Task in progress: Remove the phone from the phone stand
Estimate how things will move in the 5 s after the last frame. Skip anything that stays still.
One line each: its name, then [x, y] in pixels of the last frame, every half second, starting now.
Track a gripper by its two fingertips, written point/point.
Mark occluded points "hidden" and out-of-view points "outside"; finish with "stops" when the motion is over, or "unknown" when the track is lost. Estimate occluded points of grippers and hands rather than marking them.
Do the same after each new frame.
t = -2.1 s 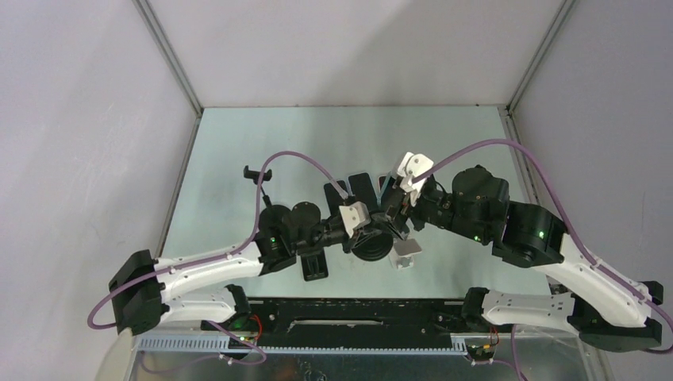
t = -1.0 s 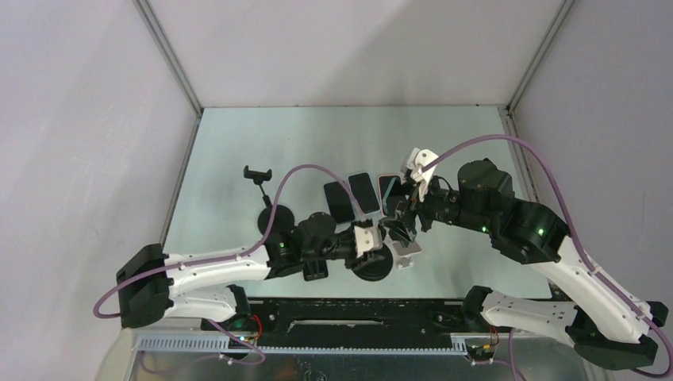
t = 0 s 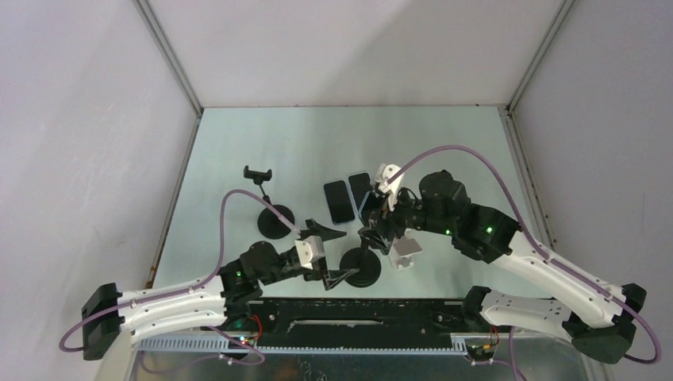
teal phone: [368, 205] [368, 207] [369, 208] [369, 210] [370, 211] [370, 213] [370, 214] [371, 216] stops
robot's left gripper: [347, 234]/[359, 267] [344, 238]/[355, 270] [345, 239]/[355, 273] [361, 232]/[365, 257] [371, 238]/[371, 258] [374, 239]/[373, 255] [378, 241]/[377, 250] [369, 236]/[370, 244] [367, 236]/[369, 244] [371, 238]/[373, 247] [374, 240]/[375, 249]
robot's right gripper: [359, 229]/[371, 203] [356, 234]/[366, 209] [355, 244]/[367, 209] [368, 248]/[378, 210] [374, 252]/[383, 214] [373, 252]/[383, 215] [375, 256]/[385, 219] [384, 262]/[392, 222] [390, 266]/[394, 224] [379, 256]/[384, 218] [367, 251]/[374, 215]

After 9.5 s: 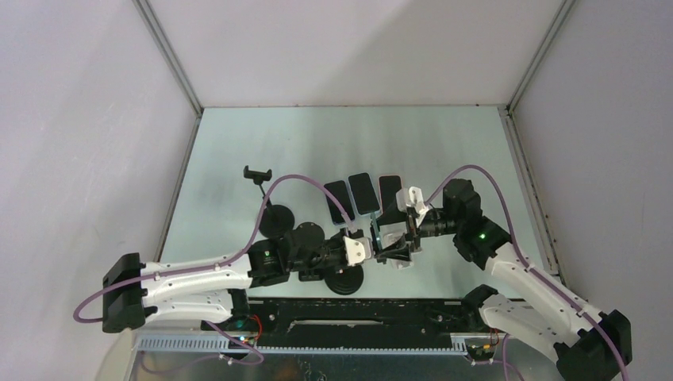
black round-base phone stand: [350, 269] [358, 275] [363, 277] [365, 276] [365, 276] [358, 279] [354, 275] stops
robot's left gripper: [373, 247]/[375, 256] [377, 255]/[378, 264] [382, 259]/[382, 268] [387, 252]/[389, 265] [385, 254]/[387, 263] [379, 260]/[380, 269] [374, 268]/[374, 268] [364, 256]/[365, 276] [361, 248]/[364, 276] [370, 250]/[373, 274] [373, 262]/[373, 266]
robot's right gripper: [373, 250]/[370, 224] [376, 256]/[371, 230] [374, 262]/[373, 236] [371, 257]/[374, 231] [372, 257]/[377, 230] [375, 259]/[380, 234] [377, 255]/[386, 232] [373, 258]/[382, 234] [370, 263]/[377, 238] stops

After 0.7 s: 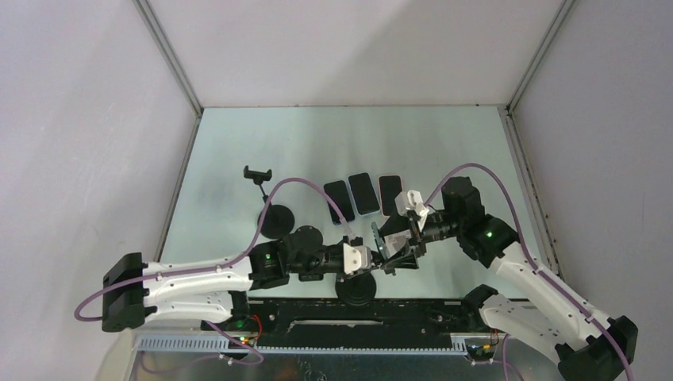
robot's left gripper: [379, 260]/[380, 269] [386, 254]/[387, 267] [387, 253]/[388, 262] [384, 256]/[385, 265] [372, 259]/[373, 267] [375, 268]/[375, 270] [355, 243]/[359, 271] [365, 252]/[367, 279] [373, 255]/[374, 271] [373, 262]/[373, 268] [371, 254]/[372, 260]
robot's right gripper: [379, 261]/[374, 235] [370, 259]/[373, 232] [371, 257]/[374, 231] [373, 257]/[378, 232] [379, 261]/[385, 236] [374, 254]/[384, 231] [372, 261]/[379, 236] [369, 264]/[376, 239] [368, 265]/[374, 240] [368, 263]/[375, 238] [367, 251]/[368, 225]

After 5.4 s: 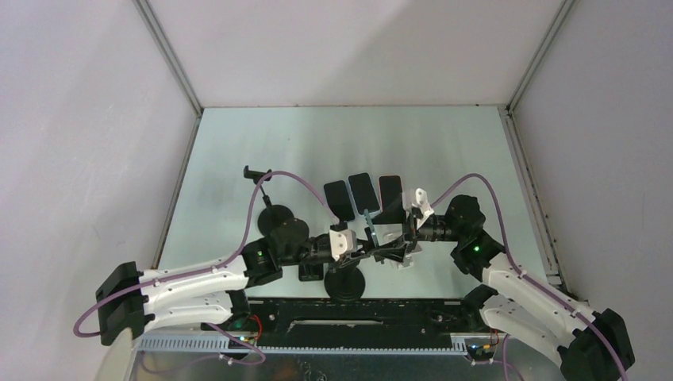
teal phone: [370, 229] [369, 239] [368, 247] [366, 245] [364, 244] [366, 241] stops
black round-base phone stand: [350, 274] [355, 285] [358, 293] [354, 289] [350, 285] [351, 281] [354, 278] stops
robot's left gripper: [370, 251]/[371, 256] [375, 277]/[375, 281] [379, 283]/[379, 283] [370, 259]/[370, 279] [362, 249]/[367, 271] [363, 251]/[367, 264] [365, 249]/[370, 265] [357, 254]/[364, 270] [361, 260]/[366, 273] [363, 261]/[366, 269] [361, 263]/[363, 267]
robot's right gripper: [367, 246]/[368, 221] [375, 241]/[375, 237] [371, 243]/[371, 243] [373, 246]/[373, 245] [367, 239]/[367, 239] [371, 237]/[371, 237] [374, 238]/[375, 238] [371, 239]/[371, 239] [370, 240]/[370, 240] [371, 241]/[372, 241] [351, 247]/[381, 234]

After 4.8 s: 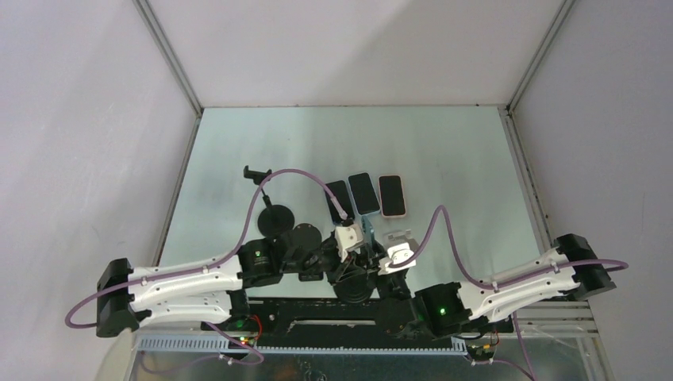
teal phone: [369, 238] [371, 238] [375, 239] [369, 244] [364, 251] [363, 251] [363, 251] [365, 253] [367, 256] stops
robot's right gripper: [367, 243]/[373, 241] [359, 244]/[388, 224] [364, 262]/[384, 234] [371, 271]/[385, 242] [360, 290]/[370, 259] [360, 296]/[369, 264] [380, 264]/[399, 243] [377, 255]/[394, 234] [368, 265]/[374, 245] [363, 267]/[367, 246] [359, 271]/[363, 253]

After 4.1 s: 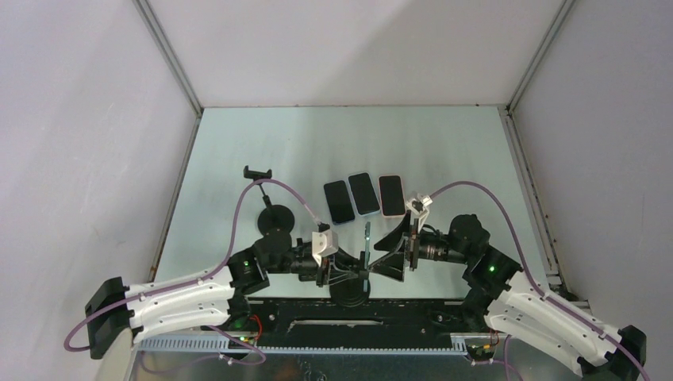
robot's left gripper: [360, 266]/[361, 273] [362, 270]/[362, 278] [362, 271]/[362, 279] [363, 267]/[363, 281] [364, 264]/[364, 287] [366, 265]/[365, 288] [367, 265]/[366, 287] [367, 267]/[366, 288] [362, 256]/[362, 278] stops
robot's right gripper: [367, 266]/[373, 246] [362, 267]/[366, 246] [359, 270]/[363, 253] [359, 270]/[364, 254] [358, 273]/[363, 256] [360, 273]/[367, 250] [361, 277]/[367, 248] [360, 281]/[361, 252] [357, 282]/[358, 253] [356, 279]/[358, 251] [355, 277]/[359, 249]

